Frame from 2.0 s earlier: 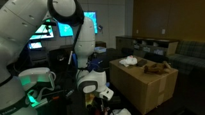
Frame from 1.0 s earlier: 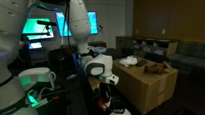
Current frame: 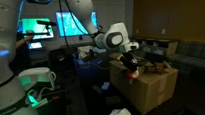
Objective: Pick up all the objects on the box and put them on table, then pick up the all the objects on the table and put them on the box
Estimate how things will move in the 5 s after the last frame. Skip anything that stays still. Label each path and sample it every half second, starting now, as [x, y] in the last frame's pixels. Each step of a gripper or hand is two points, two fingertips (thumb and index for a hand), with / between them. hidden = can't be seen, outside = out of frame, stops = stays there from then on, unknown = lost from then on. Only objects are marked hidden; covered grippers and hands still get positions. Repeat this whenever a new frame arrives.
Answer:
red and white plush radish with green leaves: [129, 73] [135, 68] [140, 64] [140, 67] stops
human hand: [31, 34]/[34, 36] [36, 35]/[38, 37] [39, 36]/[41, 38] [40, 37]/[42, 39] [38, 34]/[41, 35] [38, 31]/[40, 32] [39, 33]/[41, 35] [39, 35]/[42, 37] [41, 37]/[43, 39] [42, 39]/[44, 40] [42, 40]/[45, 41]
gripper: [132, 74]/[131, 73] [141, 63]/[140, 62] [144, 64]/[142, 64] [145, 68]/[144, 68] [149, 67]/[143, 65] [150, 59]/[142, 57] [140, 52]/[132, 52] [130, 54]/[123, 54] [127, 57]/[120, 57] [128, 61]/[121, 61] [130, 64]/[122, 64]

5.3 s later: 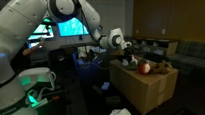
crumpled white plastic bag: [129, 61] [126, 60] [122, 58] [113, 60] [105, 68] [100, 78] [100, 85] [102, 89] [104, 92] [104, 94] [102, 96]
human hand: [43, 41]/[45, 42] [38, 37]/[40, 39] [33, 34]/[36, 36] [25, 37]/[28, 39] [25, 43]/[28, 45] [28, 48]/[30, 50] [28, 50]/[30, 52] [28, 51]/[31, 53] [28, 51]/[30, 52] [27, 48]/[29, 49] [27, 44]/[29, 45]
gripper: [130, 65]/[124, 64] [127, 64]/[125, 64] [120, 61]/[120, 61] [111, 61]/[110, 61] [101, 71]/[101, 70] [97, 80]/[96, 80] [96, 87]/[96, 87] [98, 91]/[98, 90] [101, 93]/[100, 93] [103, 94]/[99, 91] [106, 91]/[101, 87]

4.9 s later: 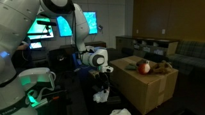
human hand: [26, 43]/[29, 45] [30, 45]/[32, 47] [32, 47]/[35, 49] [33, 50]/[35, 51] [32, 52]/[35, 53] [32, 54]/[34, 55] [32, 55]/[34, 56] [31, 55]/[34, 57] [31, 56]/[33, 57] [31, 56]/[33, 57] [30, 52]/[32, 54]
gripper: [105, 92]/[100, 88] [104, 86]/[101, 82] [97, 81]/[97, 77] [94, 82]/[95, 78] [93, 85]/[95, 81] [93, 87]/[96, 83] [94, 89]/[97, 85] [95, 91]/[99, 86] [95, 93]/[99, 88] [95, 93]/[99, 89] [96, 93]/[98, 90]

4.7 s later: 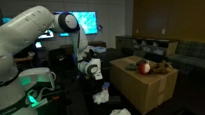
dark rectangular eraser block: [97, 90] [96, 88] [94, 85] [98, 80] [106, 72] [114, 66] [116, 64] [119, 61] stops
human hand: [31, 56]/[33, 57] [29, 50]/[31, 52] [27, 45]/[30, 47] [28, 40]/[30, 41] [32, 36]/[35, 38] [40, 36]/[42, 37] [43, 37]/[46, 38] [47, 38]/[49, 39] [48, 38]/[50, 39] stops
gripper: [95, 93]/[99, 89] [96, 93]/[98, 90] [96, 89]/[98, 86] [99, 82]/[100, 79] [109, 75]/[107, 72] [118, 66]/[116, 64] [124, 60]/[121, 59] [124, 61]/[121, 59] [122, 61]/[118, 60] [121, 60]/[117, 59] [123, 59]/[117, 57]

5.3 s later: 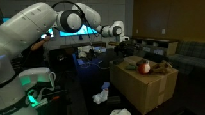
dark rectangular eraser block: [142, 63] [142, 63] [142, 63] [142, 63] [142, 63] [142, 63] [141, 63] [139, 60] [135, 57] [130, 55] [124, 58]
human hand: [48, 36]/[51, 37] [49, 37]/[51, 39] [49, 38]/[51, 40] [50, 40]/[52, 42] [51, 43]/[53, 44] outside outside outside outside outside outside
gripper: [125, 58]/[118, 56] [130, 57]/[123, 56] [141, 60]/[132, 59] [145, 63]/[136, 61] [147, 65]/[137, 63] [148, 66]/[138, 64] [146, 66]/[140, 64] [144, 63]/[138, 62] [138, 58]/[132, 57] [132, 57]/[127, 55] [129, 59]/[123, 57]

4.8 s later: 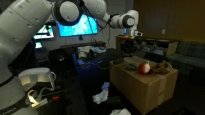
dark rectangular eraser block: [127, 54] [120, 63] [114, 72] [96, 74] [86, 73] [84, 76] [84, 78] [85, 80] [87, 82] stops
human hand: outside outside outside [23, 42]/[25, 43] [30, 47]/[33, 49] [33, 50]/[36, 51] [34, 49]/[36, 51] [34, 49]/[36, 50] [34, 48]/[36, 49] [34, 49]/[37, 50] [34, 50]/[37, 52]
gripper: [131, 57]/[125, 56] [125, 65]/[119, 62] [117, 74]/[111, 72] [99, 77]/[94, 74] [88, 75]/[84, 73] [86, 78]/[82, 76] [87, 80]/[83, 79] [89, 81]/[85, 80] [93, 79]/[86, 78] [99, 77]/[93, 75] [104, 77]/[98, 75]

